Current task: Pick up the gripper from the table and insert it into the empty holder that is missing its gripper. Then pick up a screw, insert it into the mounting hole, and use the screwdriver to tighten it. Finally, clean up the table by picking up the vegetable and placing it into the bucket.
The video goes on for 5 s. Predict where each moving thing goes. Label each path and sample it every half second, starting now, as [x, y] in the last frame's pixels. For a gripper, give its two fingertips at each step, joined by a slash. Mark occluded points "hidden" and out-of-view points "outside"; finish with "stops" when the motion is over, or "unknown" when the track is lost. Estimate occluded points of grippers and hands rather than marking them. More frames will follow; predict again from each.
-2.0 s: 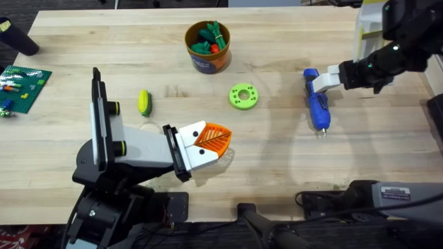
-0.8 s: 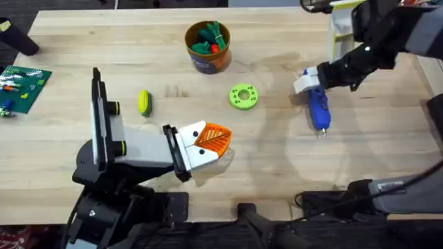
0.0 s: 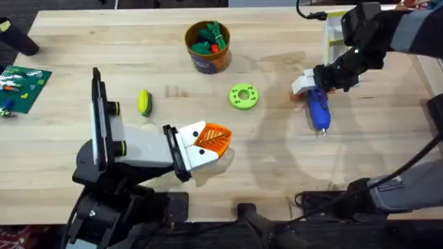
blue electric screwdriver: [317, 100] [319, 99] [327, 95] [359, 67] [274, 51] [214, 48] [170, 55] [176, 62] [176, 68] [174, 71] [174, 73]
robot's right gripper: [300, 93]/[327, 90] [316, 90]/[316, 90] [323, 85]/[323, 85] [355, 51]/[355, 51] [271, 6]/[271, 6] [167, 9]/[167, 9] [143, 24]/[143, 24] [155, 53]/[155, 53] [159, 70]/[159, 70] stops

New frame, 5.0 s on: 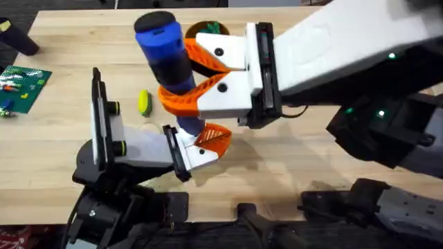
blue electric screwdriver: [174, 73] [173, 72] [172, 72] [171, 72] [172, 72] [172, 72] [173, 68] [184, 49] [233, 45] [278, 47] [291, 62]
robot's right gripper: [157, 72]/[157, 72] [157, 69]/[157, 69] [155, 69]/[155, 69] [155, 69]/[155, 69] [156, 70]/[156, 70] [157, 70]/[157, 70] [154, 56]/[154, 56] [159, 35]/[159, 35] [222, 32]/[222, 32] [262, 41]/[262, 41] [275, 62]/[275, 62]

